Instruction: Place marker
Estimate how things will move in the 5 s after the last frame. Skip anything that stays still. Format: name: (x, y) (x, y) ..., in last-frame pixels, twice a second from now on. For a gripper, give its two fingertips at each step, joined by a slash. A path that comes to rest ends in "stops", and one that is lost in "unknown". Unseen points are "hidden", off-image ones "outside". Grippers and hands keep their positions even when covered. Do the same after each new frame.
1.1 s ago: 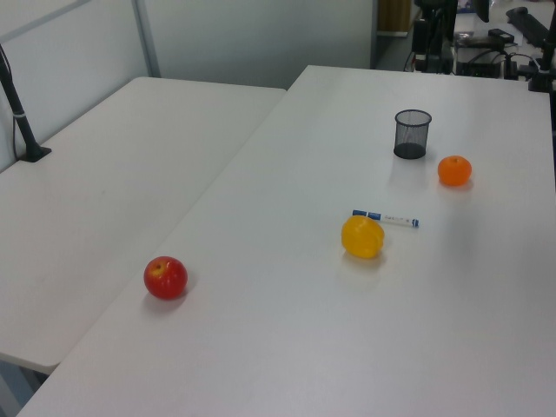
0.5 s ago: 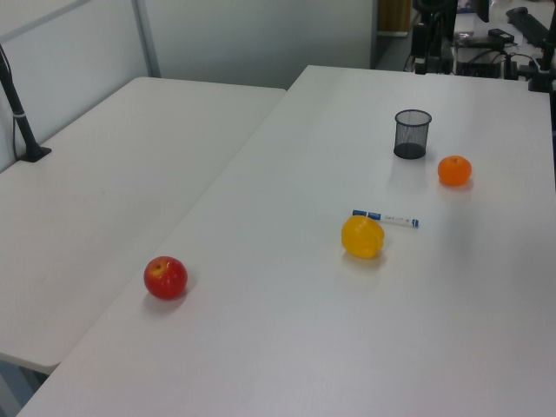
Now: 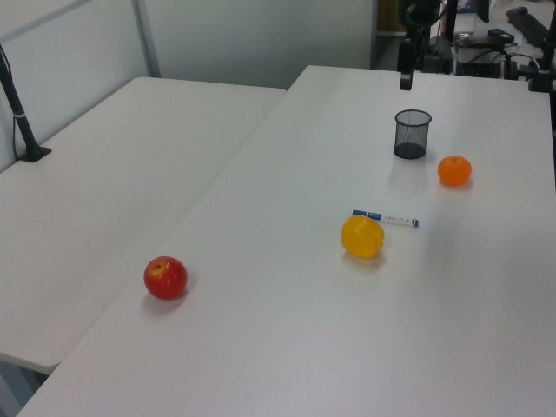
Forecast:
blue and white marker: (386, 218) (386, 218) (386, 218) (386, 218) (386, 218) (386, 217) (387, 215) (390, 197) (405, 142) (414, 106) (423, 78)
gripper: (417, 70)/(406, 88) (404, 96)/(395, 116) (395, 142)/(386, 162) (385, 175)/(377, 197) (376, 196)/(369, 218) (371, 208)/(367, 220) (370, 212)/(368, 217) (371, 202)/(369, 206) (387, 141)/(385, 145) (398, 104)/(395, 107) (408, 75)/(406, 78)

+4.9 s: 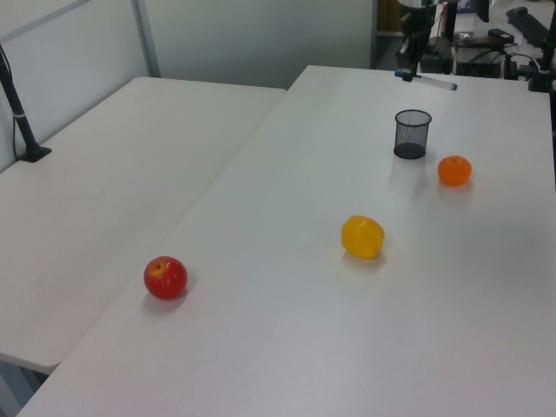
blue and white marker: (426, 81) (408, 64) (399, 76) (398, 102) (402, 111) (408, 126) stops
gripper: (410, 78)/(407, 81) (394, 55)/(390, 57) (387, 67)/(383, 70) (386, 94)/(383, 97) (389, 99)/(385, 102) (392, 94)/(383, 103) (393, 85)/(376, 102) (382, 87)/(368, 107) (411, 76)/(402, 98) (436, 64)/(427, 85) (435, 65)/(426, 85)

